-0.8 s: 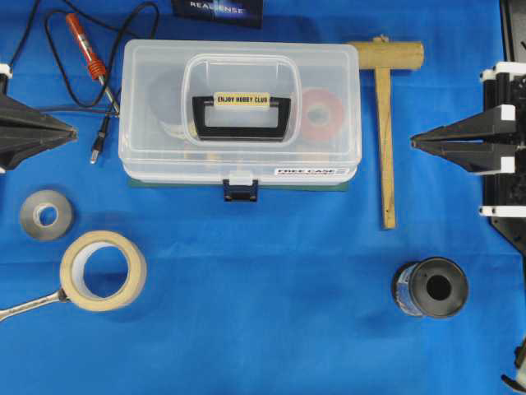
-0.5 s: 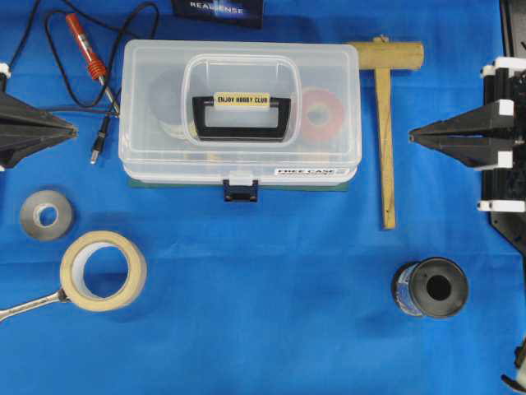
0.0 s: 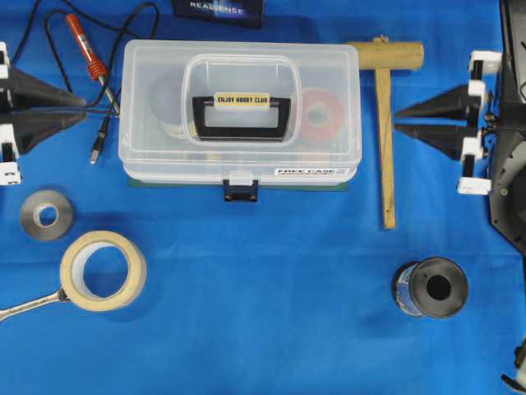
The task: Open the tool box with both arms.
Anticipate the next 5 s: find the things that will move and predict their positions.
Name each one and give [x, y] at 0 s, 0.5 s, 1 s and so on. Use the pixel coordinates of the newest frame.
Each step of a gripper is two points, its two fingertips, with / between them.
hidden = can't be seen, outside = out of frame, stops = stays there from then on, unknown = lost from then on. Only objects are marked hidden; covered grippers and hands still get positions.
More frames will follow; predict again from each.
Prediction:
clear plastic tool box lid: [240, 104] [240, 104] [239, 104] [239, 104] [240, 95] [242, 83] [242, 58] [242, 30] [246, 20] stops
robot's left gripper: [81, 100]/[83, 120] [82, 92]/[94, 145] [99, 81]/[113, 131] [109, 79]/[124, 129] [113, 74]/[128, 124] [103, 43]/[122, 95] [91, 8]/[117, 58] outside/[122, 5] outside outside outside
robot's right gripper: [397, 134]/[400, 109] [379, 148]/[393, 95] [361, 142]/[375, 90] [354, 140]/[368, 89] [360, 134]/[374, 80] [369, 103]/[388, 47] [371, 76]/[395, 21] [370, 38]/outside outside outside outside

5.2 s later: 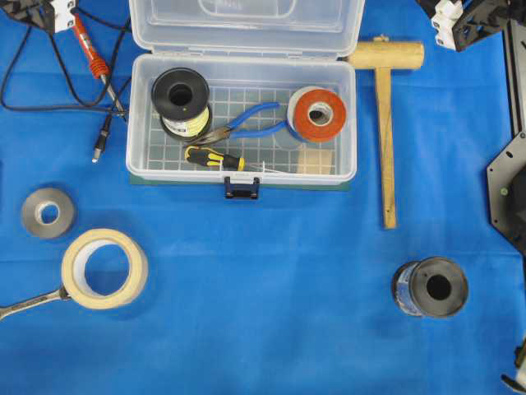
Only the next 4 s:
robot's left gripper: outside [99, 3]/[126, 49] [121, 109]/[126, 164] [91, 137]/[87, 195] [69, 144]/[65, 201] stops
robot's right gripper: outside [375, 77]/[400, 26] [373, 176]/[378, 117] [406, 182]/[409, 123] [417, 187]/[420, 130] stops

